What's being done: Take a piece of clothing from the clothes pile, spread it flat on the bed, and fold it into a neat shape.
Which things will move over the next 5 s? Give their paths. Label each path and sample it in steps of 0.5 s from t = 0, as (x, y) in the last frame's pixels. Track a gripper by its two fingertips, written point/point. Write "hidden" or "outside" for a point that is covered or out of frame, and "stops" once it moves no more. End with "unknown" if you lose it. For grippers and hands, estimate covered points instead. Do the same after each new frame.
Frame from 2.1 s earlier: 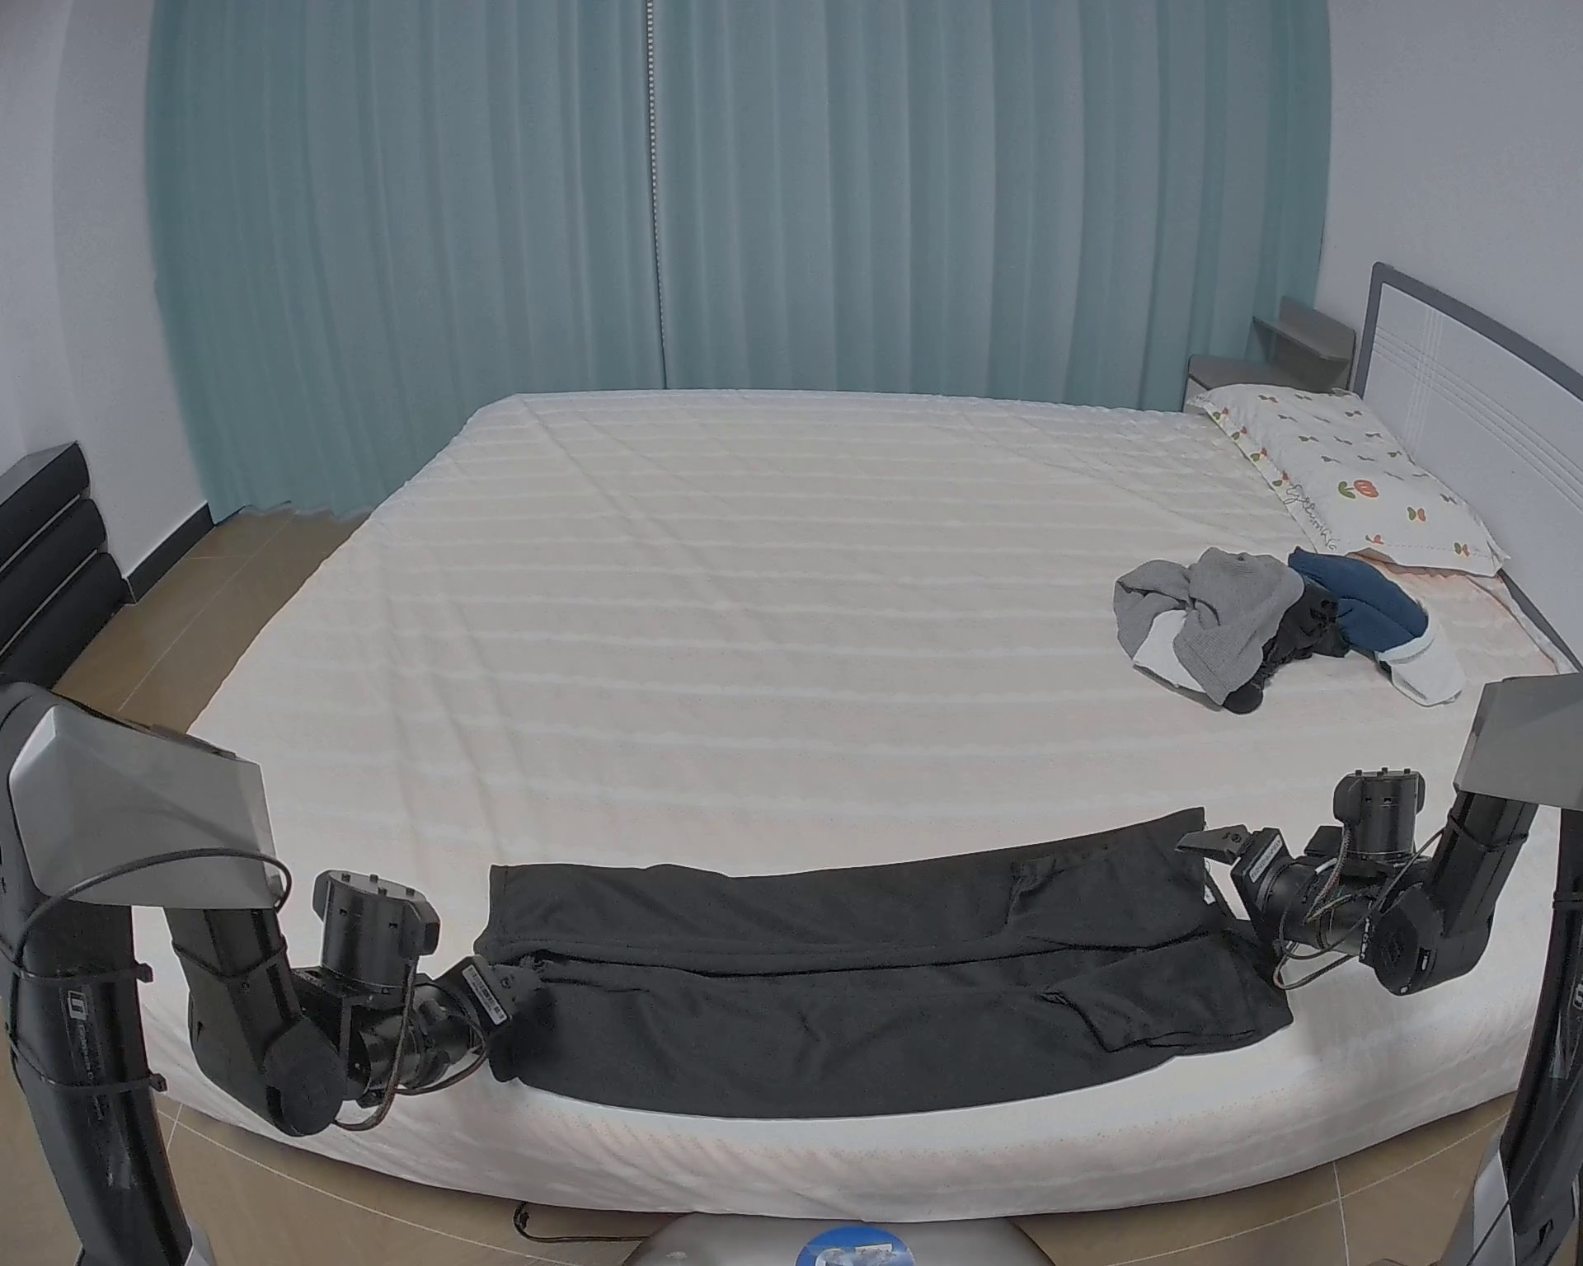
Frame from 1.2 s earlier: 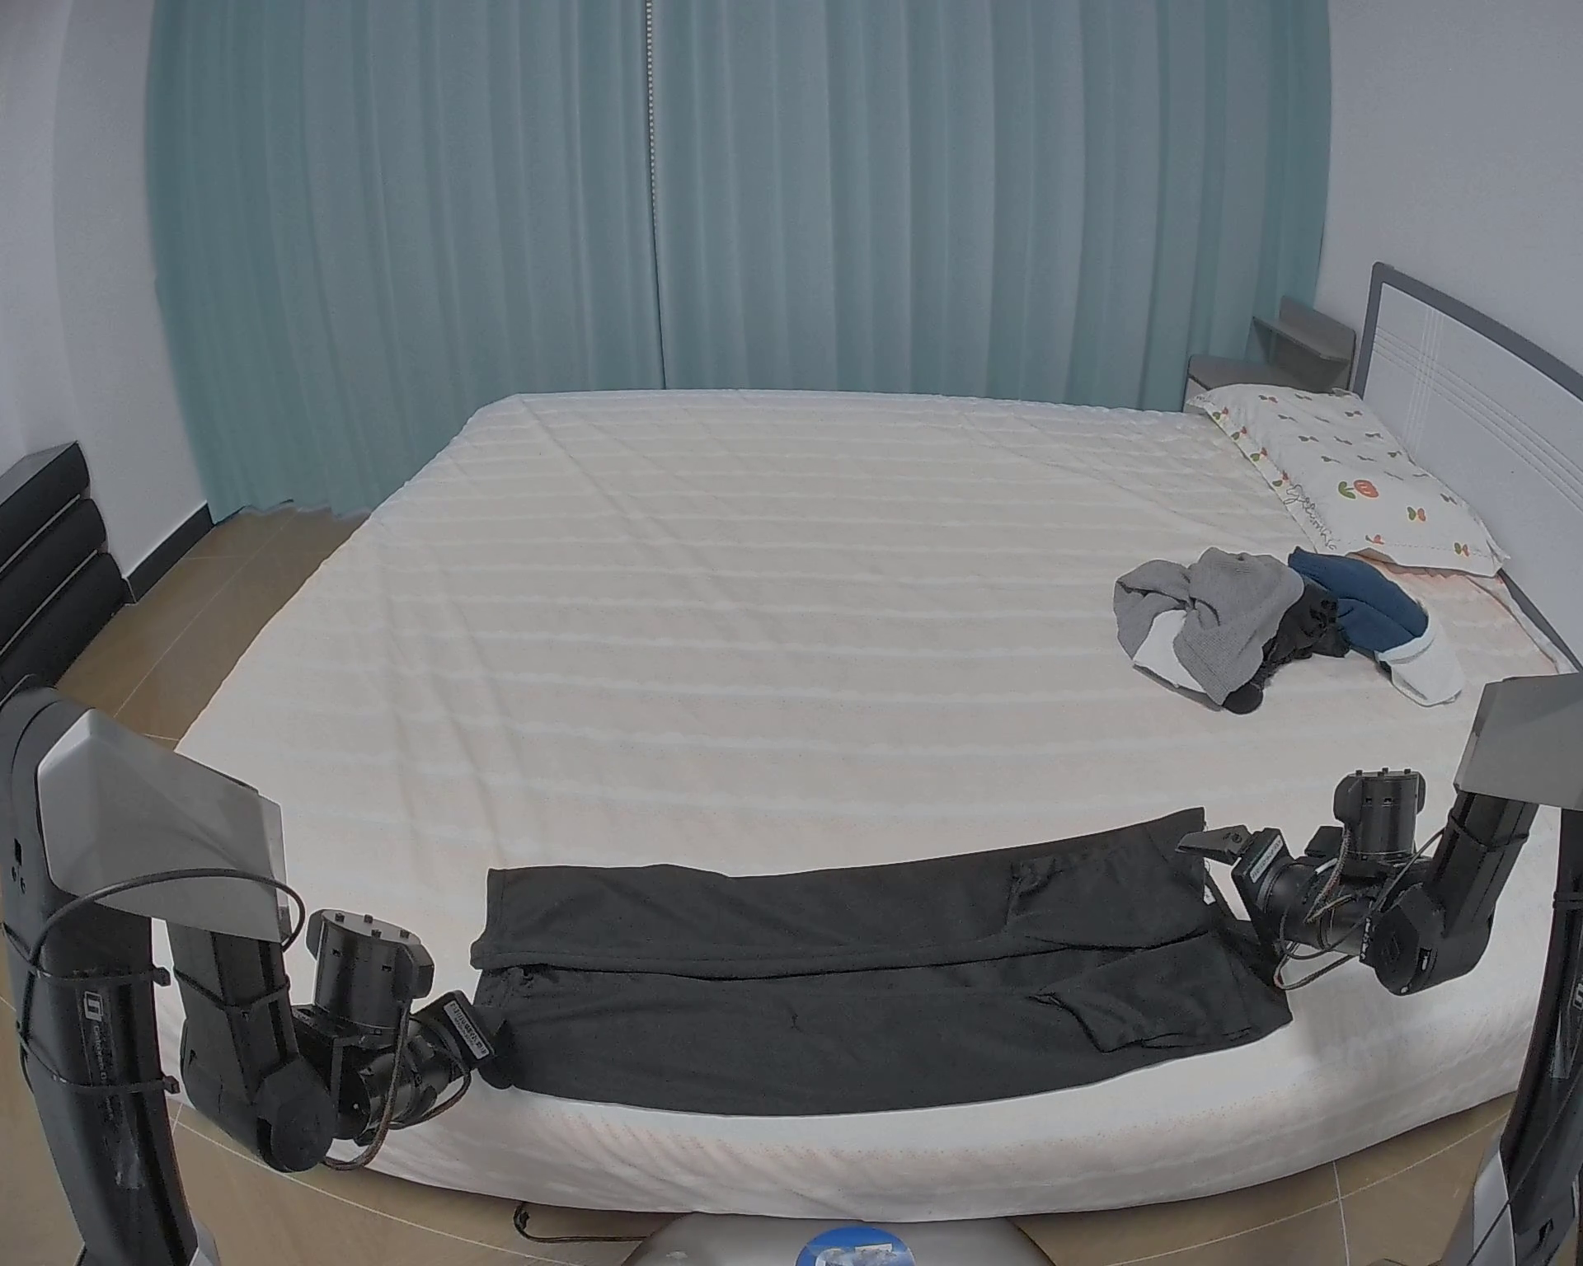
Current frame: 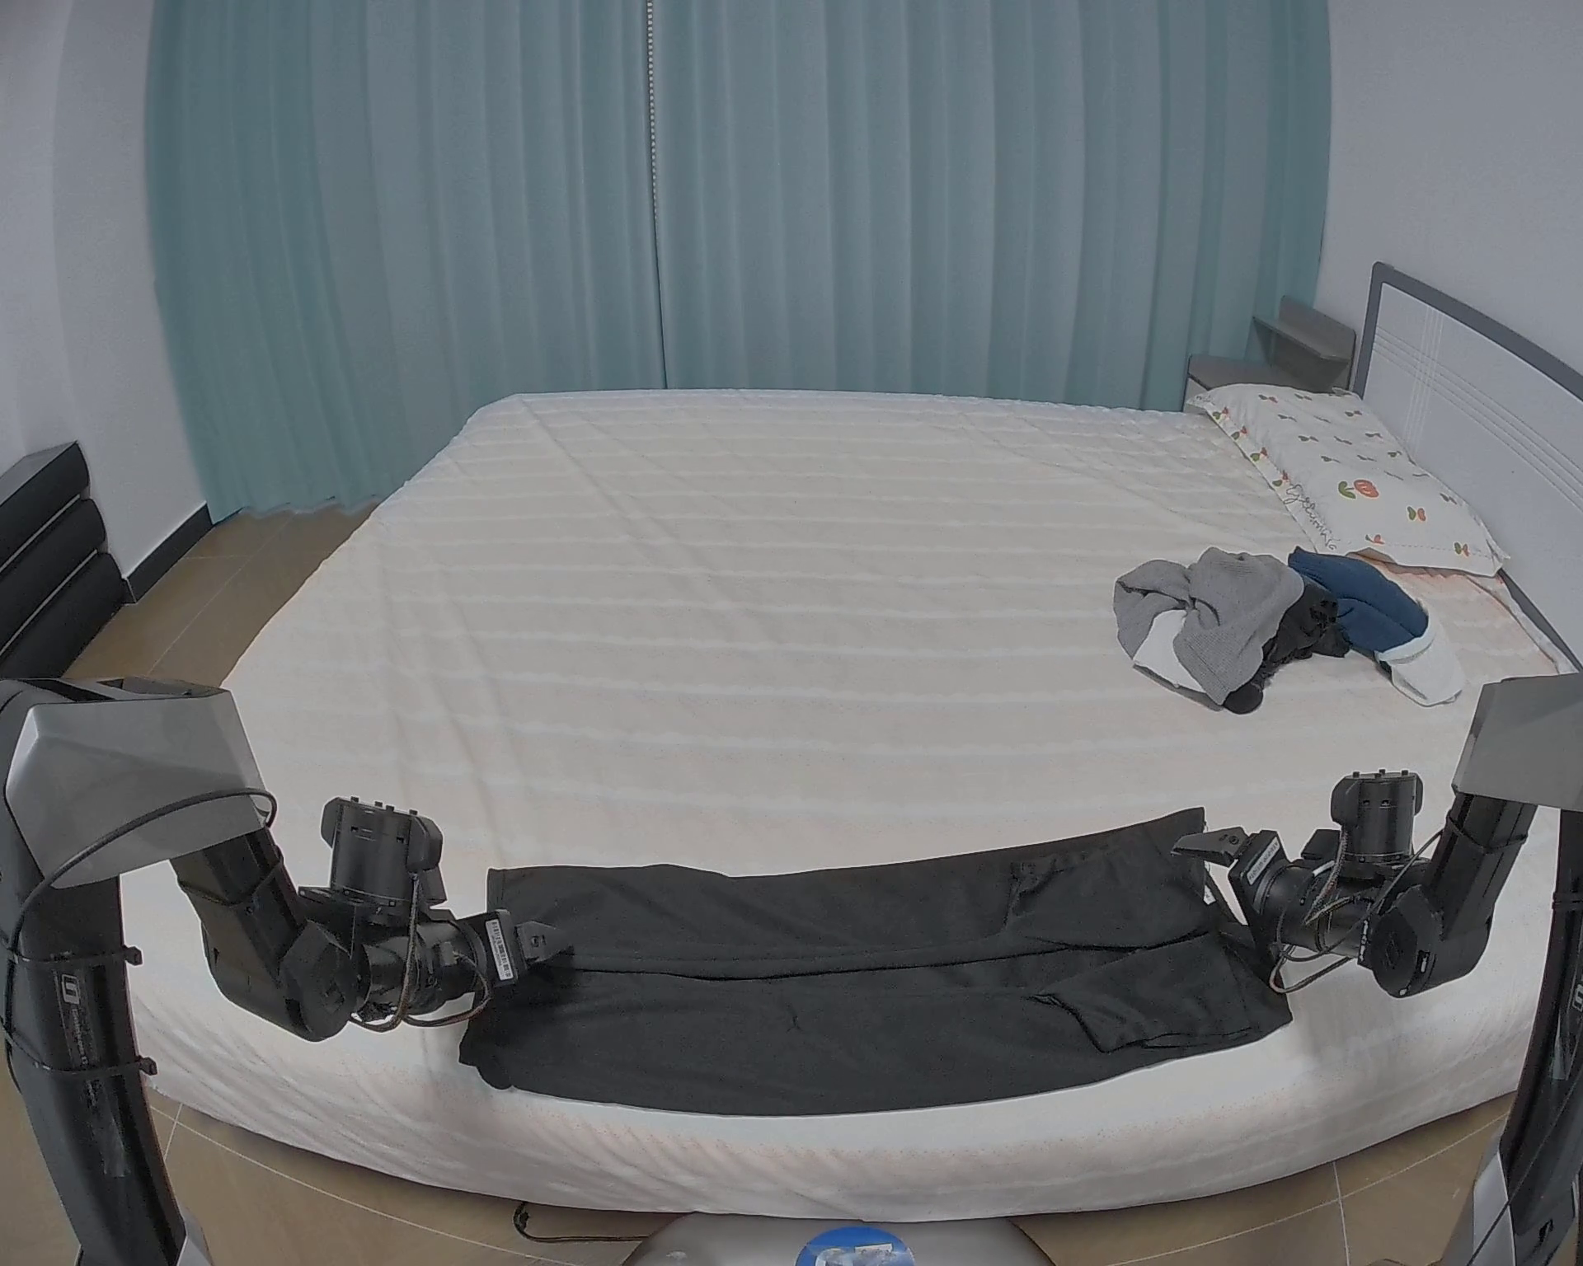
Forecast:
black trousers: (886, 977) (886, 977) (886, 977) (885, 972) (883, 949) (879, 943) (832, 943) (775, 944) (717, 945) (658, 949) (656, 957)
robot's left gripper: (465, 962)/(562, 941) (472, 957)/(568, 937) (525, 960)/(538, 958) (530, 941)/(537, 939) (533, 919)/(540, 916) (545, 896)/(552, 893) (553, 884)/(560, 881) (610, 868)/(618, 865) (717, 848)/(725, 845) (767, 868)/(790, 858) (716, 912)/(833, 858)

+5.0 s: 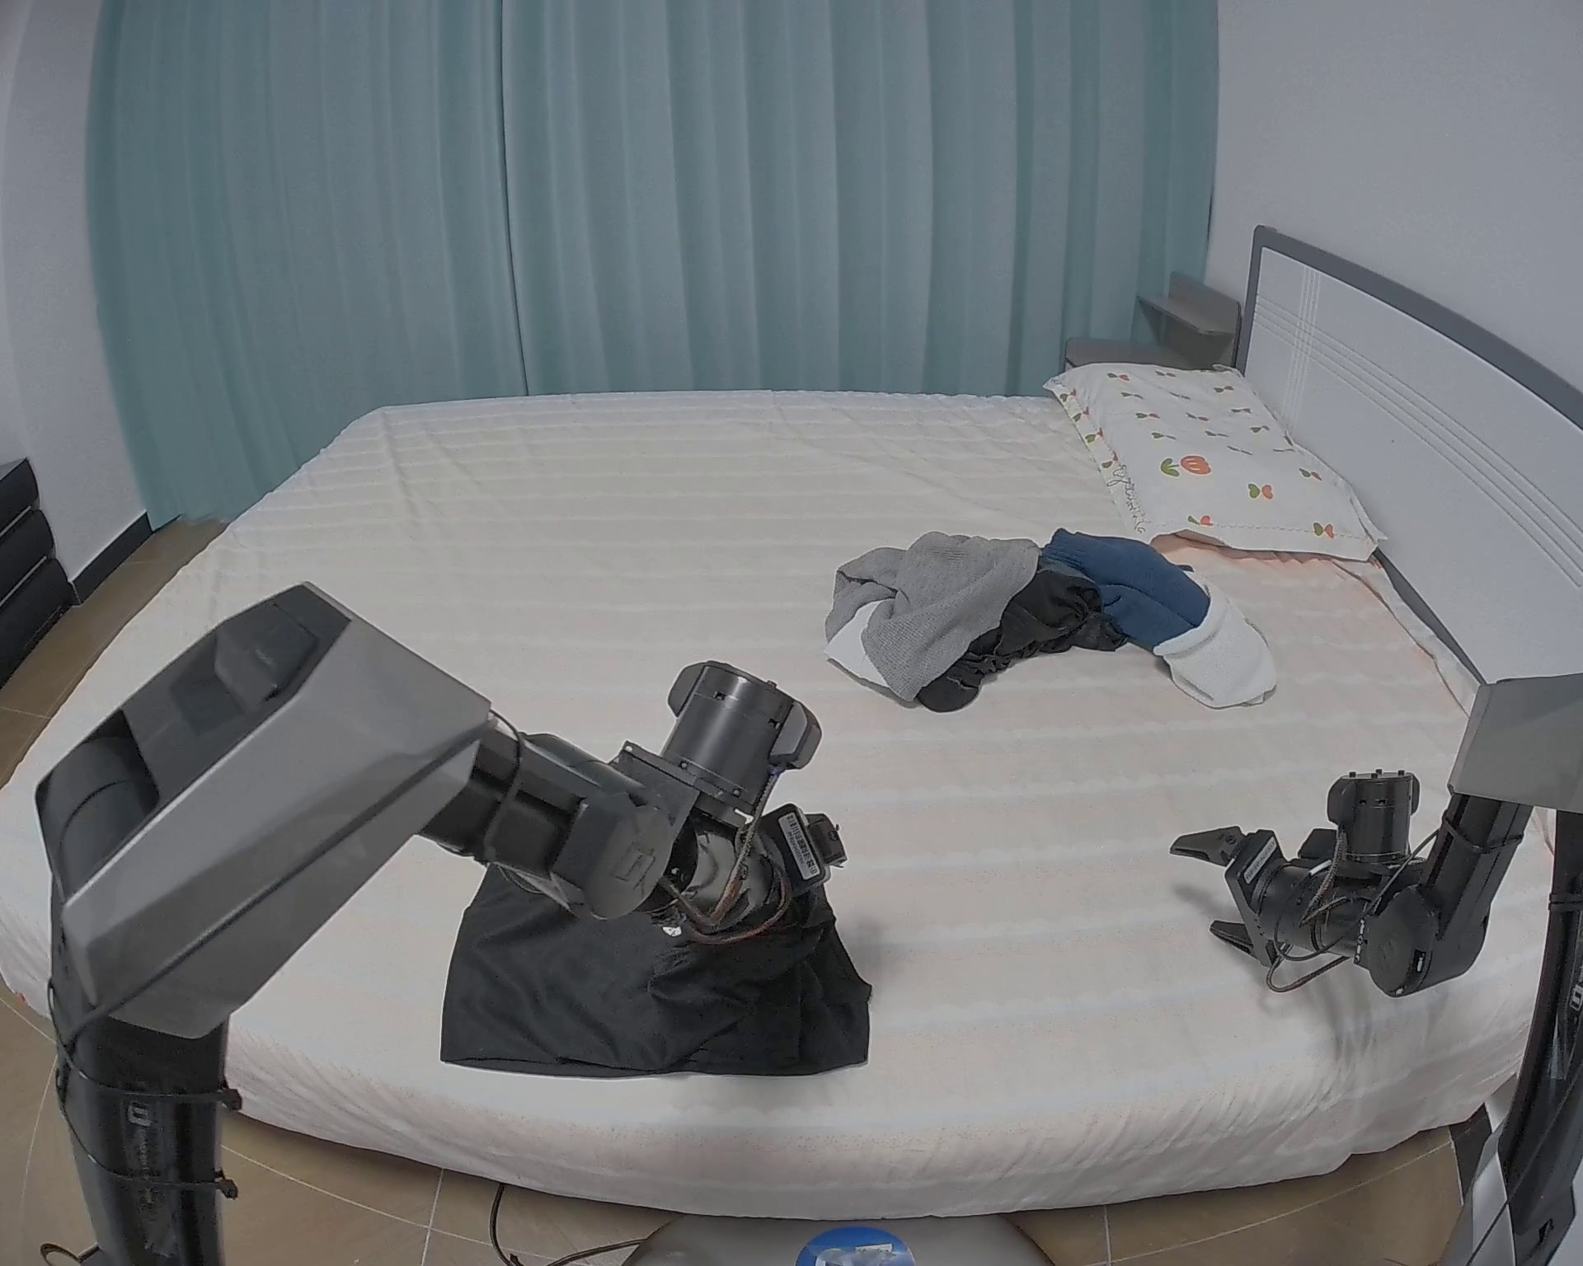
black trousers: (656, 957) (656, 957) (705, 957) (804, 955) (910, 954) (934, 964) stops
robot's left gripper: (716, 912)/(833, 858) (601, 918)/(704, 841) (562, 915)/(639, 820) (546, 950)/(620, 860) (532, 955)/(604, 865) (532, 958)/(604, 869) (532, 958)/(604, 870) (533, 959)/(605, 871) (533, 959)/(605, 871) (532, 943)/(598, 849) (533, 947)/(600, 853)
robot's right gripper: (1181, 836)/(1218, 914) (1181, 837)/(1218, 915) (1171, 829)/(1216, 905) (1026, 867)/(1119, 915) (960, 862)/(1083, 868) (962, 923)/(1083, 901) (1047, 968)/(1164, 944) (1127, 991)/(1237, 978) (1136, 906)/(1239, 913) (992, 887)/(1097, 919) (932, 870)/(1032, 906)

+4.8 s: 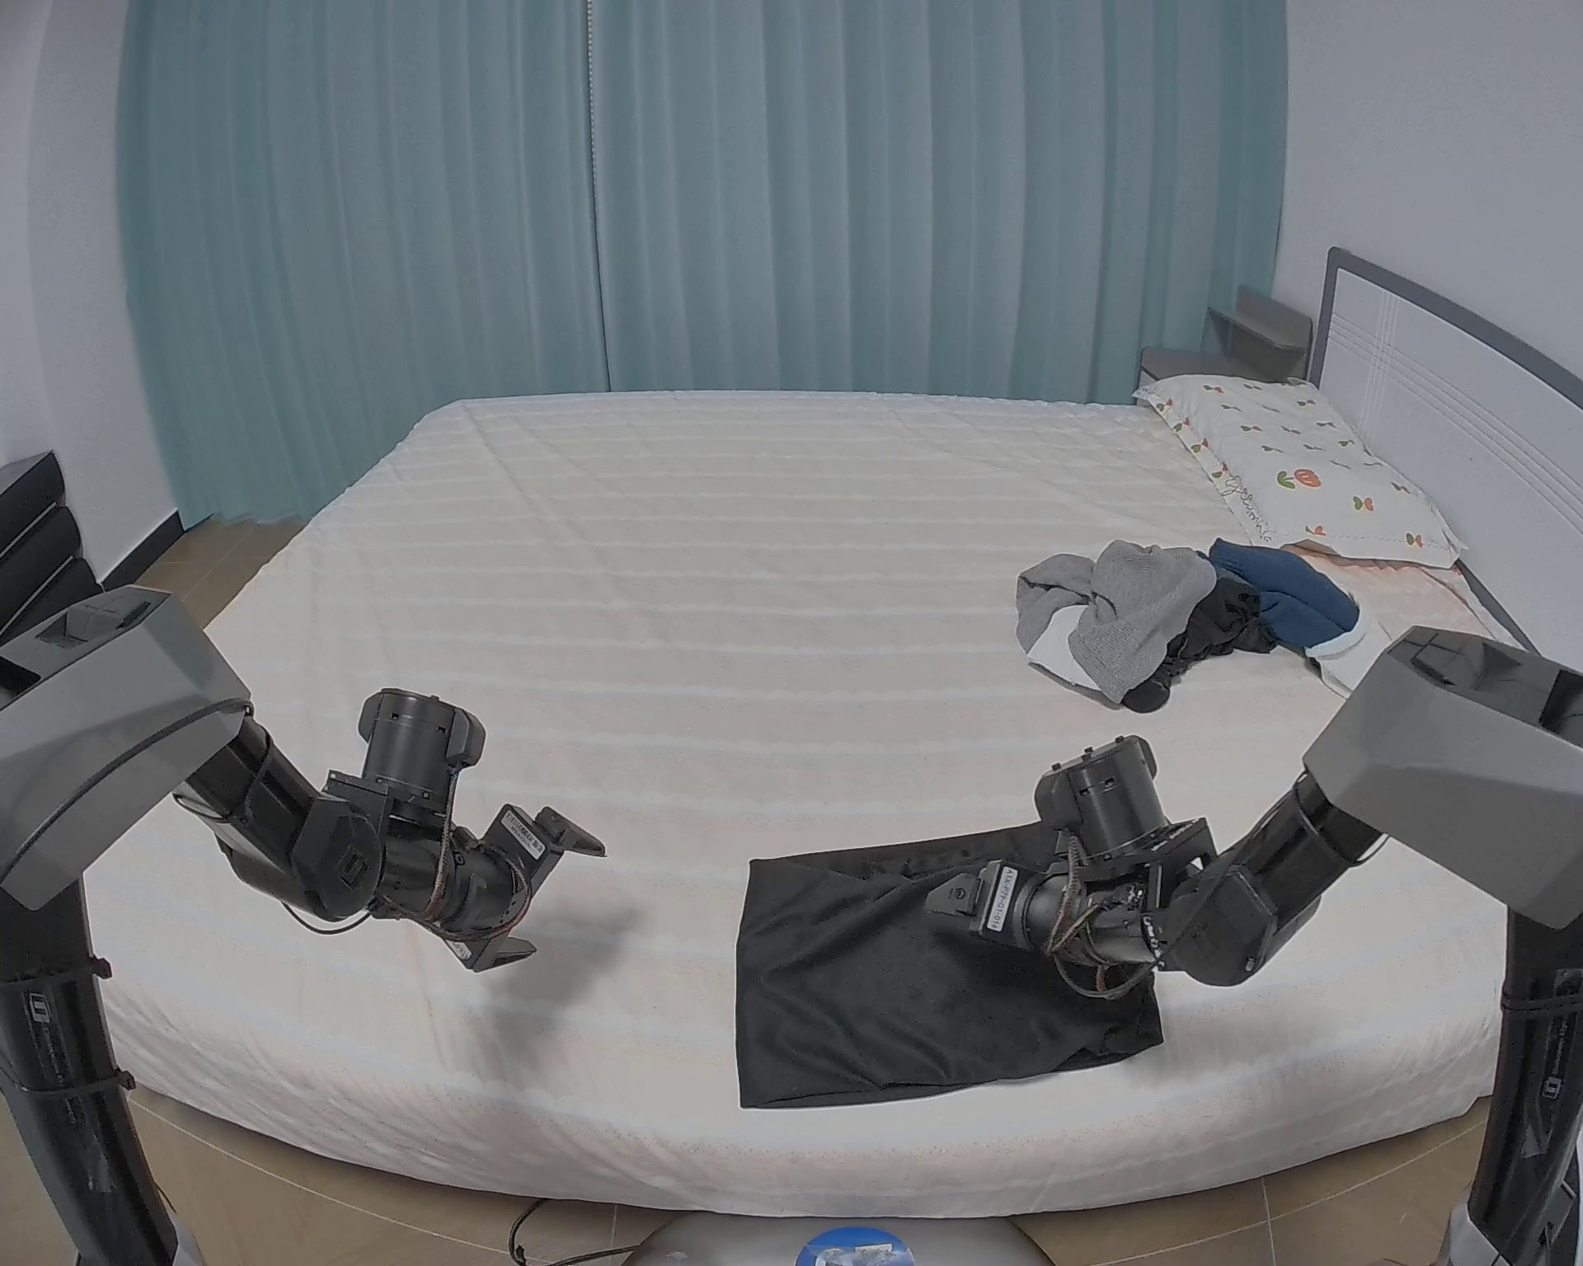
robot's right gripper: (937, 888)/(1040, 922) (991, 809)/(1080, 854) (1058, 774)/(1136, 827) (1086, 815)/(1104, 827) (1117, 779)/(1120, 783) (1095, 765)/(1152, 811) (1099, 858)/(1167, 912) (1078, 939)/(1149, 983) (1087, 952)/(1131, 977) (1141, 985)/(1145, 987) (1182, 1001)/(1185, 1003)

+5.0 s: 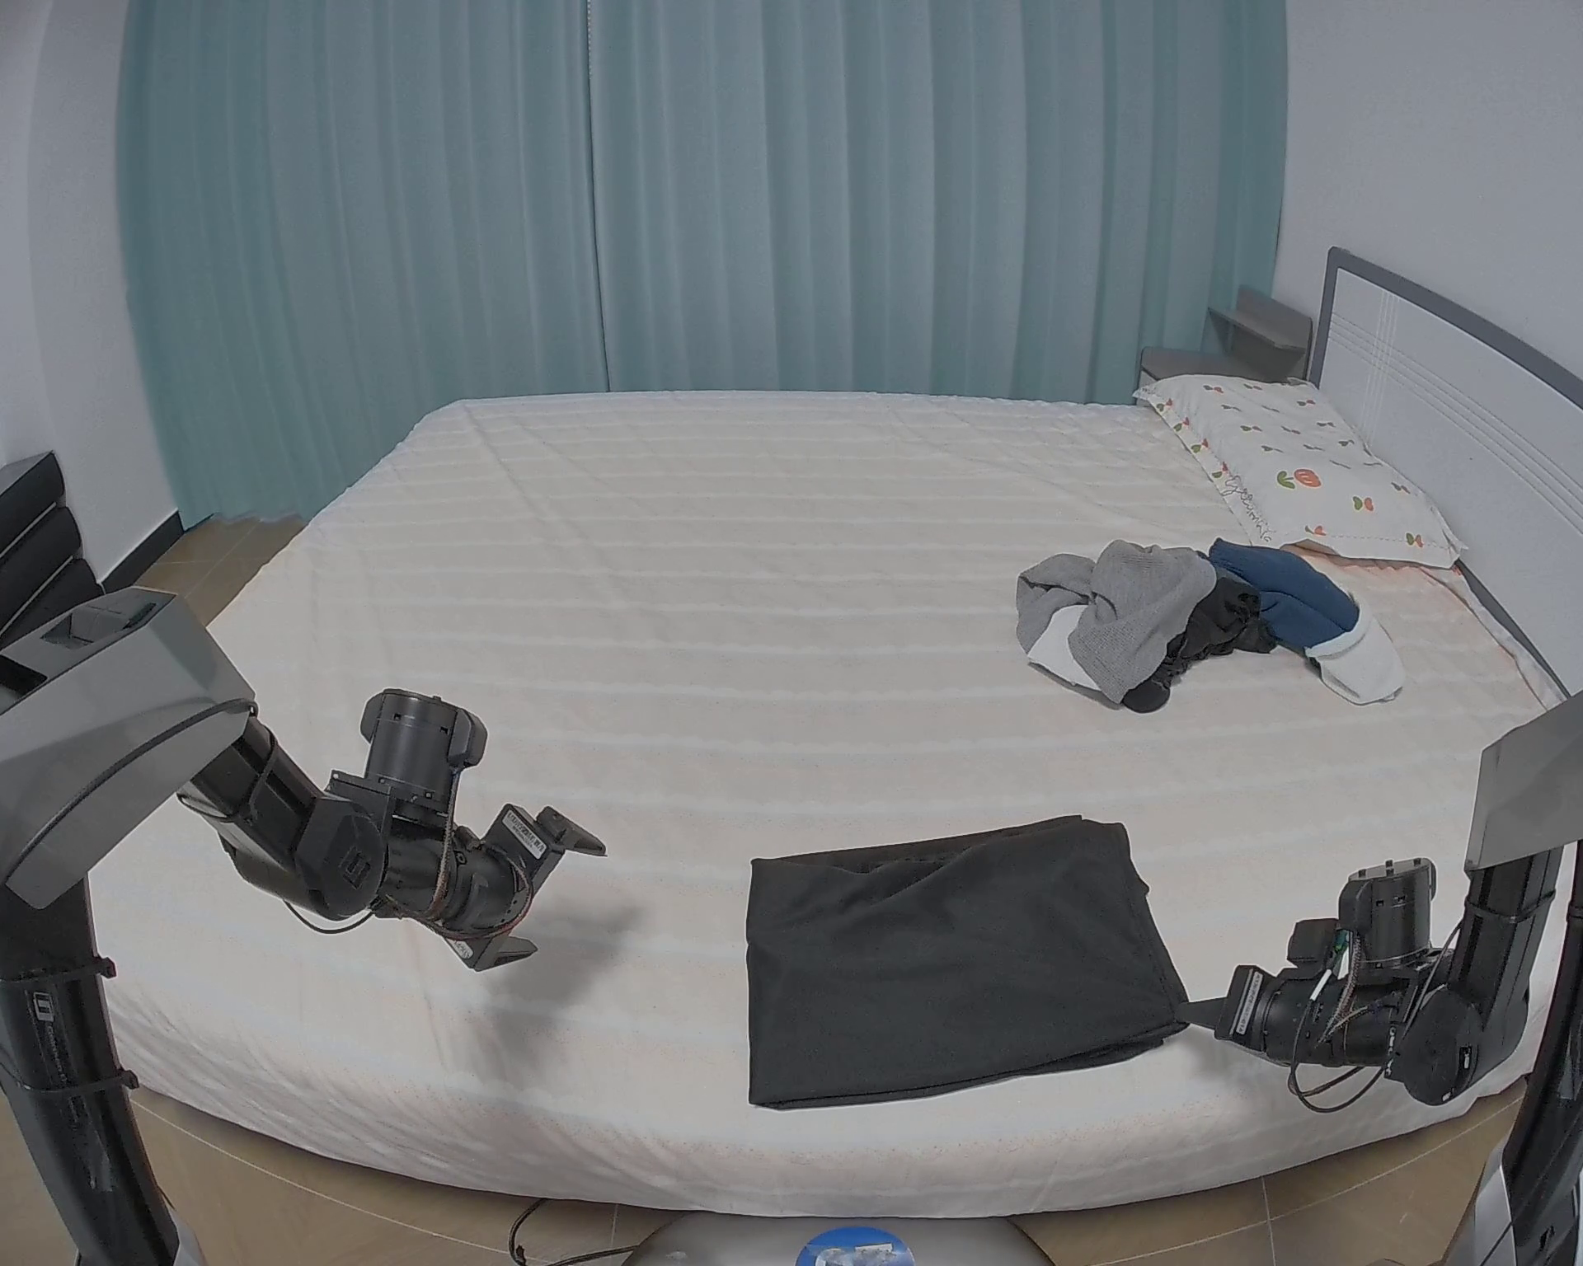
robot's left gripper: (534, 946)/(600, 852) (535, 945)/(601, 852) (535, 944)/(600, 850) (539, 934)/(605, 840) (572, 922)/(644, 833) (669, 878)/(746, 795) (716, 880)/(804, 816) (768, 867)/(773, 863) (754, 862)/(759, 858) (749, 869)/(763, 859) (698, 908)/(784, 843)
robot's right gripper: (1182, 1001)/(1185, 1003) (1156, 985)/(1212, 1005) (1117, 861)/(1182, 900) (1079, 807)/(1141, 854) (1111, 825)/(1114, 828) (1115, 828)/(1119, 831) (1114, 830)/(1118, 833) (1115, 824)/(1118, 827) (1118, 821)/(1122, 824) (1105, 812)/(1130, 839) (1112, 816)/(1160, 883)

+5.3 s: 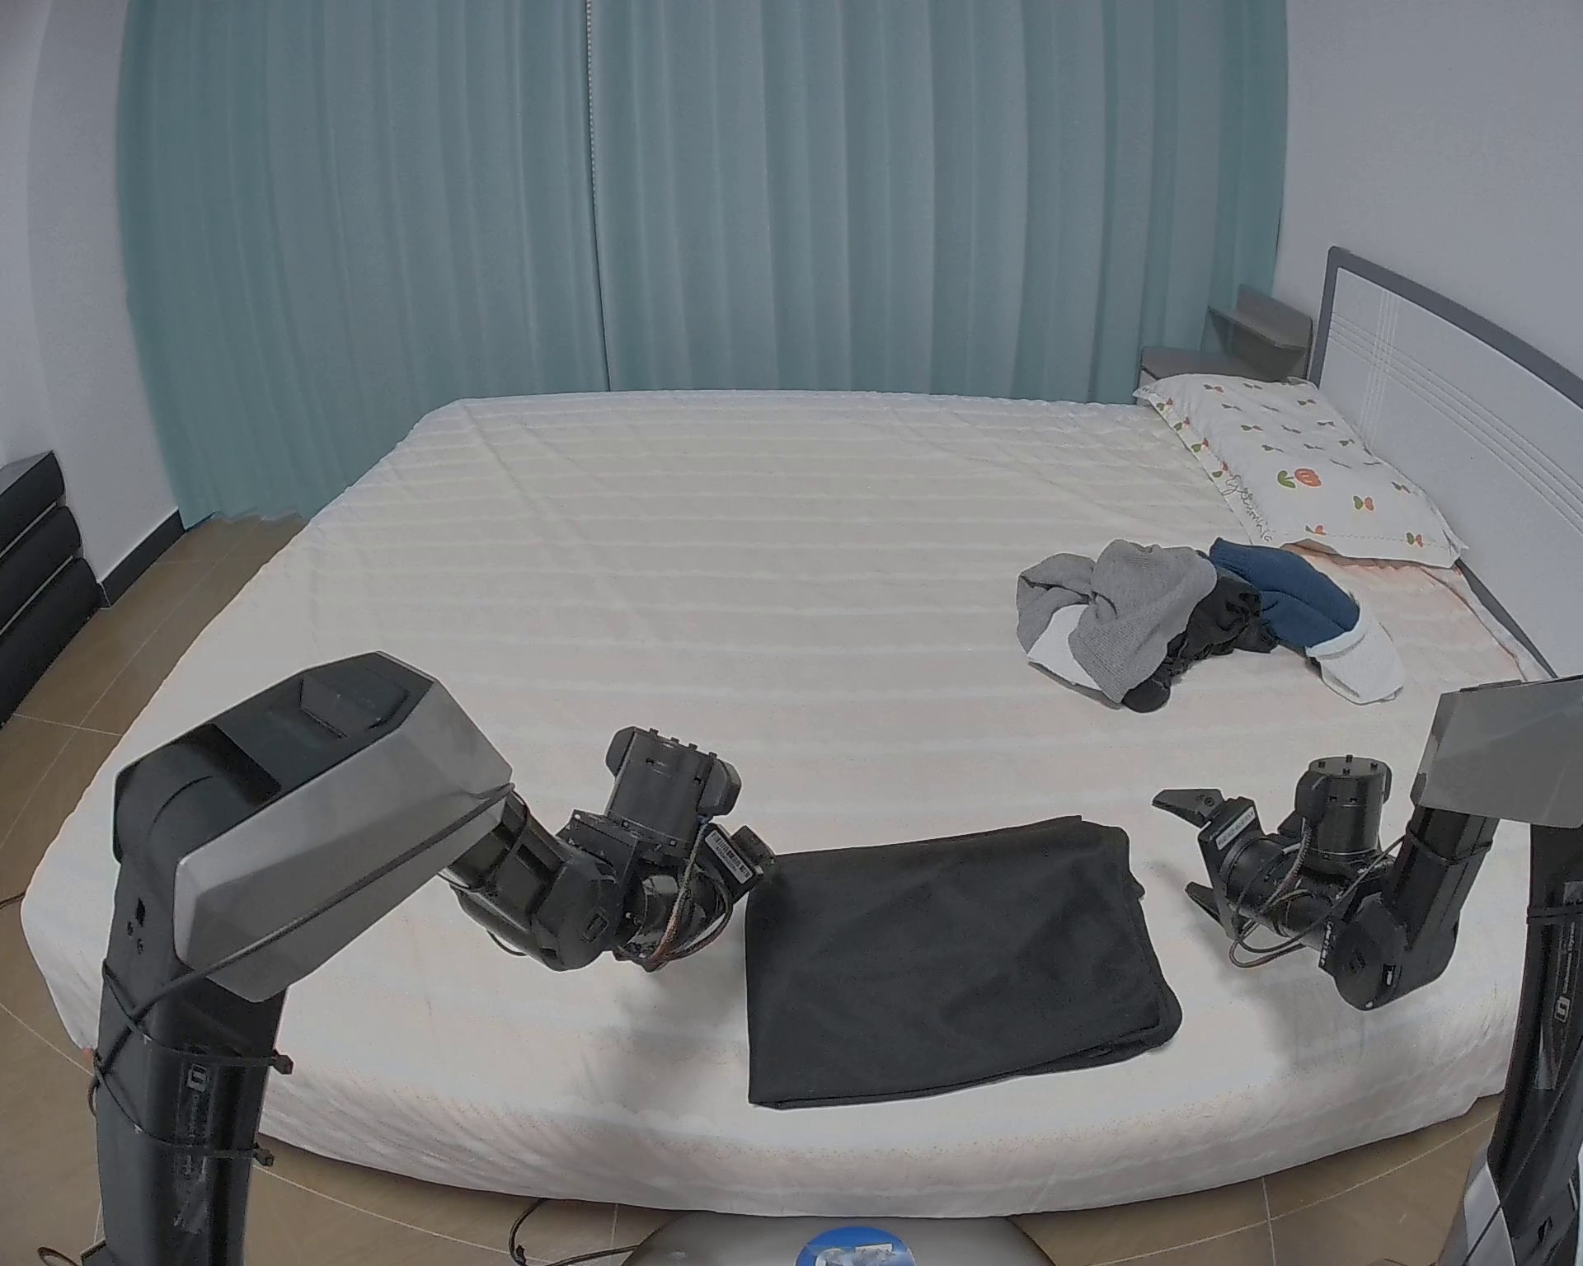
black trousers: (952, 962) (947, 932) (914, 931) (856, 937) stops
robot's left gripper: (680, 933)/(764, 858) (685, 934)/(766, 849) (694, 913)/(774, 827) (619, 913)/(705, 840) (621, 926)/(710, 867) (628, 947)/(720, 896) (632, 952)/(722, 907) (669, 930)/(675, 927) (665, 927)/(671, 924) (658, 920)/(664, 917) (646, 904)/(652, 901)
robot's right gripper: (1164, 792)/(1193, 878) (1183, 801)/(1203, 890) (1182, 805)/(1203, 893) (1184, 809)/(1204, 896) (1181, 821)/(1202, 907) stops

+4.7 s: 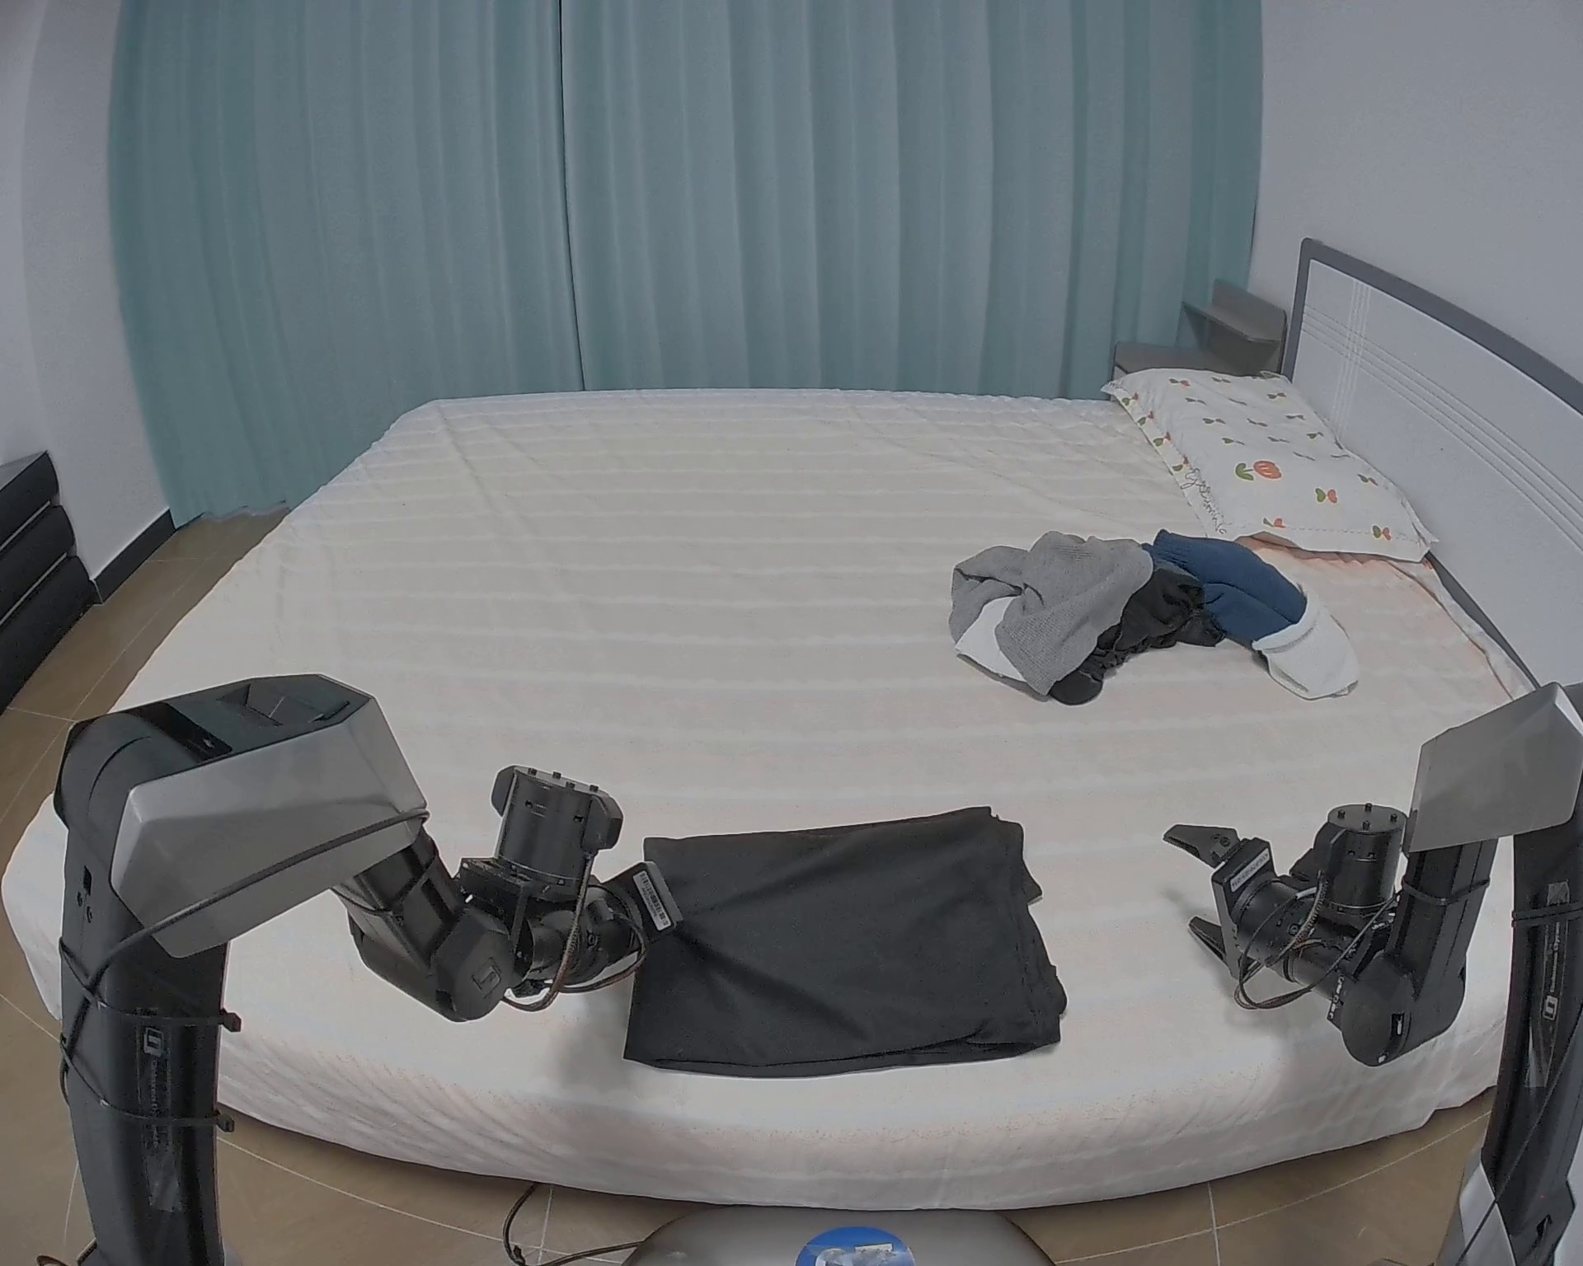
robot's left gripper: (653, 917)/(659, 914) (639, 898)/(645, 895) (632, 899)/(638, 895) (632, 906)/(638, 903) (645, 933)/(653, 929) (607, 962)/(702, 910) (544, 891)/(636, 822) (397, 782)/(504, 708) (182, 746)/(293, 679) outside/(27, 829) outside/(15, 1003)
robot's right gripper: (1177, 824)/(1199, 911) (1177, 824)/(1199, 910) (1177, 824)/(1199, 910) (1178, 822)/(1199, 908) (1163, 821)/(1186, 908) (1143, 842)/(1169, 928) (1147, 849)/(1190, 923) (1276, 799)/(1330, 846) (1397, 923)/(1461, 911) (1494, 1034)/(1571, 965) (1526, 1037)/outside

